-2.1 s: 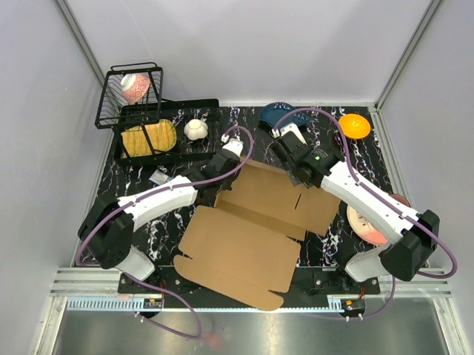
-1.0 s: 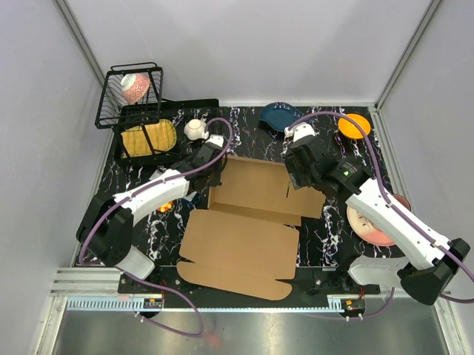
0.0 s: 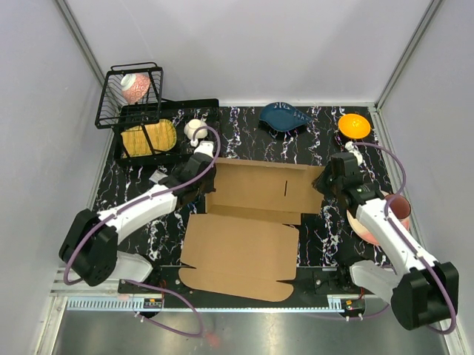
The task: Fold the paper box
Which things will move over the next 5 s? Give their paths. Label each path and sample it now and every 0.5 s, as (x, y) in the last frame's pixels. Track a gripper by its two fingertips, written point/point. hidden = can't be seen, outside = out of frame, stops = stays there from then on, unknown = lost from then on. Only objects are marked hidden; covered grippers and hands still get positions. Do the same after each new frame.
brown cardboard box: (250, 229) (251, 228) (248, 228) (247, 229) (248, 228) (248, 227) (252, 231) (253, 233) (256, 225) (258, 217) (258, 216)
robot's right gripper: (314, 182)/(317, 184) (313, 164)/(328, 170) (295, 172)/(314, 165) (300, 182)/(317, 173) (298, 178)/(310, 170) (300, 174)/(302, 172) (293, 173)/(293, 173) (283, 177)/(285, 177) (295, 173)/(315, 179) (303, 208)/(318, 214) (293, 202)/(306, 210)

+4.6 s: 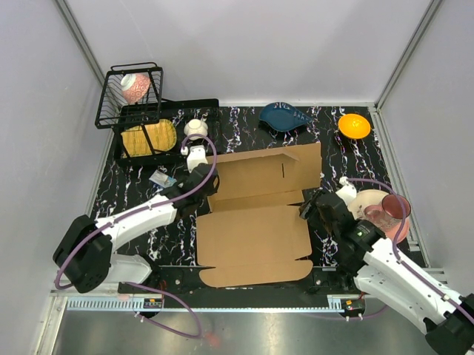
robot's left gripper: (207, 180)/(207, 180) (207, 180)/(207, 180) (207, 181)/(207, 181) (208, 182)/(208, 182) (206, 181)/(206, 181) (208, 183)/(208, 183) (207, 182)/(207, 182) (211, 183)/(211, 183) (209, 182)/(209, 182) (217, 183)/(217, 183) (217, 184)/(217, 184)
robot's right gripper: (301, 208)/(315, 215) (291, 202)/(304, 209) (292, 197)/(302, 202) (291, 197)/(301, 202) (289, 197)/(298, 202) (291, 203)/(299, 208) (293, 201)/(297, 203) (287, 198)/(289, 199) (282, 197)/(283, 197) (291, 200)/(291, 200) (284, 205)/(284, 205)

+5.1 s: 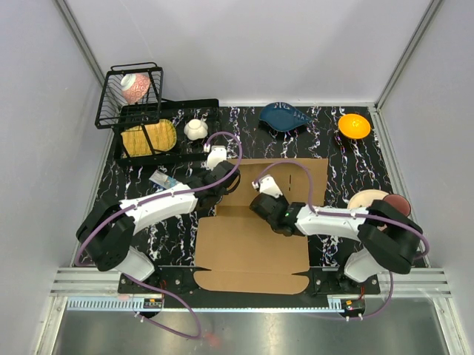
brown cardboard box: (259, 224) (261, 227) (262, 229) (260, 232) (248, 234) (249, 229) (247, 225) (244, 222) (249, 221) (257, 219) (263, 216)
robot's left gripper: (217, 184)/(217, 184) (217, 184)/(217, 184) (222, 186)/(222, 186) (218, 188)/(218, 188) (206, 190)/(206, 190) (204, 180)/(204, 180) (207, 178)/(207, 178) (203, 176)/(203, 176) (206, 179)/(206, 179) (211, 186)/(211, 186) (215, 185)/(215, 185)
robot's right gripper: (282, 208)/(282, 208) (277, 214)/(278, 213) (259, 199)/(276, 192) (319, 171)/(339, 175) (316, 180)/(340, 185) (305, 183)/(328, 187) (310, 182)/(326, 185) (312, 185)/(316, 186) (307, 189)/(310, 190) (307, 188)/(308, 188) (299, 190)/(300, 190)

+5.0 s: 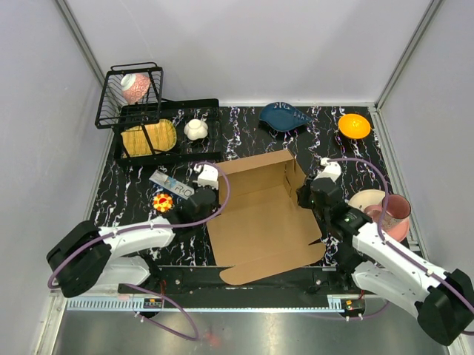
robot's right gripper: (298, 190)/(299, 190) (292, 190)/(296, 191) (299, 191)/(302, 192) (309, 190)/(309, 190) (311, 190)/(311, 190) (308, 191)/(319, 196) (310, 191)/(327, 195) (309, 197)/(325, 200) (305, 192)/(320, 195) (317, 185)/(334, 190) (318, 189)/(335, 194)

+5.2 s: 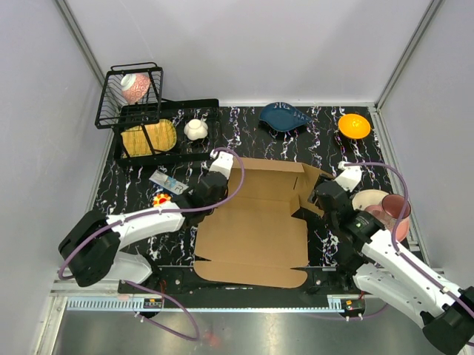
brown cardboard box: (258, 222) (256, 223) (255, 223) (250, 223) (248, 223) (249, 224) (251, 224) (255, 223) (256, 223) (256, 223) (261, 223)
robot's right gripper: (317, 188)/(335, 193) (312, 188)/(325, 192) (315, 184)/(337, 191) (311, 186)/(332, 193) (315, 191)/(320, 193) (312, 193)/(312, 193) (305, 194)/(305, 194) (292, 194)/(296, 195) (288, 199)/(300, 199) (290, 198)/(306, 197) (314, 184)/(331, 187)

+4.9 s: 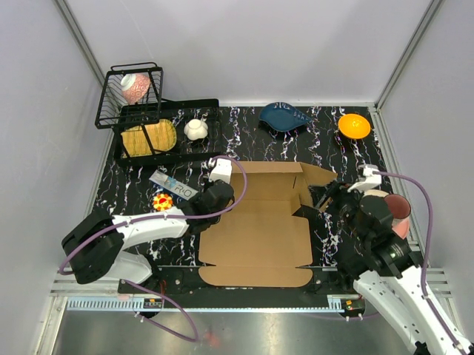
brown cardboard box: (261, 223) (261, 223) (261, 225) (257, 223) (255, 223) (256, 221) (258, 220) (260, 218) (261, 215) (263, 213) (266, 210)
robot's right gripper: (309, 185)/(326, 187) (338, 181)/(351, 188) (345, 179)/(357, 190) (328, 176)/(337, 183) (307, 189)/(315, 193) (296, 192)/(305, 195) (289, 193)/(299, 195) (292, 186)/(304, 187) (288, 181)/(301, 180) (284, 177)/(296, 176) (283, 171)/(294, 170)

